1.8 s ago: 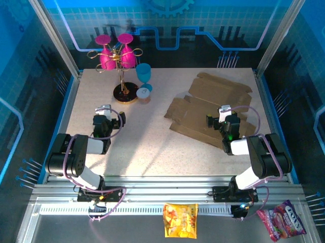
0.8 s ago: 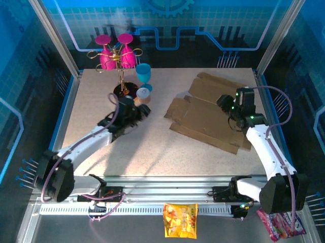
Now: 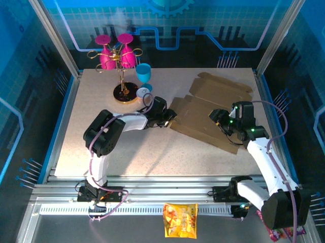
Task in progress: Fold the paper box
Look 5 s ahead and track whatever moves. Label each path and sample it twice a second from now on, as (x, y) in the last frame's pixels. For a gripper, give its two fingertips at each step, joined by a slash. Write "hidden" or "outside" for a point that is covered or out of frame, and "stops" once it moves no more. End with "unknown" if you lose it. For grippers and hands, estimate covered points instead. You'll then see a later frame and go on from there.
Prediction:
brown cardboard box: (213, 112) (212, 105) (210, 99) (209, 98) (207, 95) (206, 77) (196, 78) (194, 95) (200, 108) (198, 109) (196, 111)
robot's left gripper: (172, 120)/(175, 116) (170, 116)/(171, 116) (174, 104)/(174, 103) (172, 102)/(172, 102) (170, 102)/(170, 101) (135, 81)/(139, 70) (105, 76)/(109, 66) (131, 85)/(136, 76) (150, 83)/(155, 74) (166, 85)/(171, 77) (170, 89)/(175, 81)
robot's right gripper: (211, 116)/(217, 123) (210, 123)/(218, 133) (206, 128)/(209, 141) (207, 114)/(208, 126) (207, 109)/(207, 109) (217, 68)/(217, 69) (204, 49)/(204, 50) (192, 69)/(192, 69) (199, 86)/(199, 87) stops

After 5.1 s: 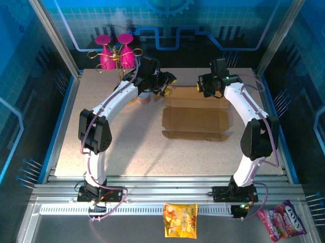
robot's left gripper: (170, 90)/(175, 82) (174, 89)/(174, 89) (171, 98)/(171, 98) (169, 97)/(169, 97) (169, 97)/(169, 97) (168, 99)/(168, 98) (155, 95)/(160, 85) (137, 125)/(137, 124) (157, 117)/(157, 114) (162, 111)/(161, 106) (167, 114)/(169, 109)
robot's right gripper: (198, 87)/(198, 87) (196, 88)/(197, 88) (196, 91)/(196, 99) (193, 91)/(194, 98) (191, 96)/(191, 101) (192, 93)/(192, 97) (197, 90)/(197, 91) (203, 86)/(203, 86) stops

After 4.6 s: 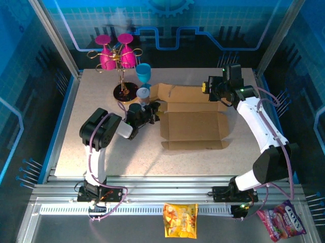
brown cardboard box: (195, 116) (197, 118) (193, 123) (196, 126) (198, 128) (198, 129) (198, 127) (197, 126) (190, 123) (187, 121) (188, 120)
robot's left gripper: (163, 111)/(163, 105) (168, 114)/(170, 109) (161, 121)/(168, 115) (136, 108)/(141, 104) (142, 108)/(147, 105) (146, 107)/(154, 105) (140, 100)/(150, 98) (150, 109)/(157, 109) (147, 104)/(147, 104) (142, 110)/(151, 106) (126, 105)/(129, 103)
robot's right gripper: (203, 87)/(203, 87) (202, 89)/(202, 89) (200, 92)/(200, 92) (197, 94)/(197, 94) (195, 95)/(195, 96) (195, 95)/(195, 95) (195, 94)/(195, 94) (195, 93)/(195, 94) (187, 90)/(187, 90) stops

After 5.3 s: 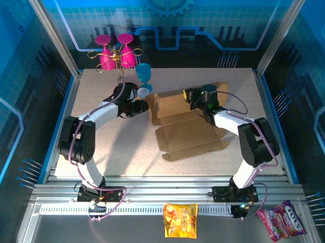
brown cardboard box: (188, 120) (190, 116) (192, 116) (194, 116) (195, 115) (196, 114) (199, 114) (202, 116) (200, 113) (196, 108) (200, 110)
robot's left gripper: (140, 111)/(146, 109) (148, 116)/(155, 114) (152, 113)/(157, 113) (142, 109)/(148, 110) (146, 112)/(152, 113) (155, 117)/(160, 119) (160, 119)/(165, 121) (162, 120)/(168, 123) (161, 117)/(167, 119) (157, 113)/(163, 115) (162, 115)/(169, 117)

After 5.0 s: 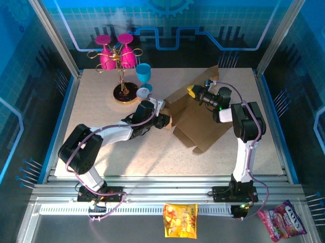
brown cardboard box: (200, 110) (200, 111) (199, 110) (196, 109) (193, 109) (181, 113) (177, 119) (176, 122) (176, 121) (177, 115) (177, 113)
robot's left gripper: (162, 115)/(169, 117) (167, 114)/(174, 117) (165, 111)/(172, 113) (162, 106)/(169, 107) (162, 105)/(163, 105) (151, 102)/(152, 102) (145, 104)/(146, 104) (146, 105)/(147, 106) (146, 103)/(146, 103) (146, 97)/(147, 97) (145, 93)/(145, 93)
robot's right gripper: (188, 89)/(188, 89) (188, 89)/(188, 89) (188, 89)/(188, 89) (187, 87)/(187, 87) (188, 87)/(188, 87) (197, 74)/(198, 82) (207, 81)/(210, 88) (201, 88)/(205, 95) (200, 86)/(201, 88) (206, 78)/(206, 85) (212, 91)/(217, 98)

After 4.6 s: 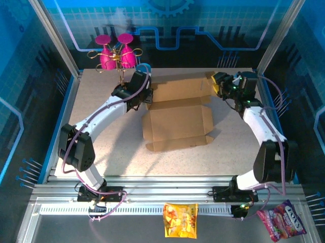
robot's right gripper: (212, 77)/(213, 84) (211, 94)/(216, 101) (205, 100)/(210, 106) (198, 96)/(203, 101) (190, 101)/(194, 105) (217, 80)/(222, 84) (217, 86)/(223, 87) (220, 87)/(228, 88) (213, 88)/(219, 88) (215, 86)/(215, 86) (198, 92)/(199, 92)

